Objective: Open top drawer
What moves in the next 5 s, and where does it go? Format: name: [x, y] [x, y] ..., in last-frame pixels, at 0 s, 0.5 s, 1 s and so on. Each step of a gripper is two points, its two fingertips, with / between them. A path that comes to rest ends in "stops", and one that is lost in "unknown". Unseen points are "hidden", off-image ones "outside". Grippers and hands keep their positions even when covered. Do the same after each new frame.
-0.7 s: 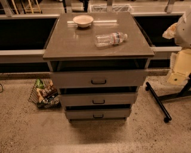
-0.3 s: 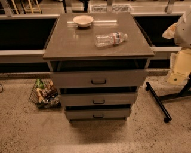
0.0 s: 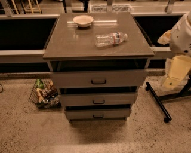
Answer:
robot gripper with yellow fingers: [158, 42]/[165, 89] [140, 58]/[150, 99] [131, 68]/[141, 104] [125, 73]/[134, 105] [121, 71]/[130, 101] [121, 68]/[128, 96] [119, 65]/[126, 93] [117, 67]/[124, 92] [117, 69]/[120, 87] [116, 72]/[118, 82] [116, 74]/[118, 81]

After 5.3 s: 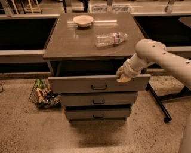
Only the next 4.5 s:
gray drawer with black handle: [99, 78] [99, 78] [99, 78] [99, 78] [99, 78] [100, 80] [100, 83] [100, 86] stops
robot gripper with yellow fingers: [116, 74]/[118, 81] [116, 74]/[118, 83] [116, 75]/[120, 88] [115, 70]/[125, 96] [116, 73]/[127, 100] [117, 78]/[126, 100] [118, 86]/[123, 95] [120, 90]/[125, 98] stops

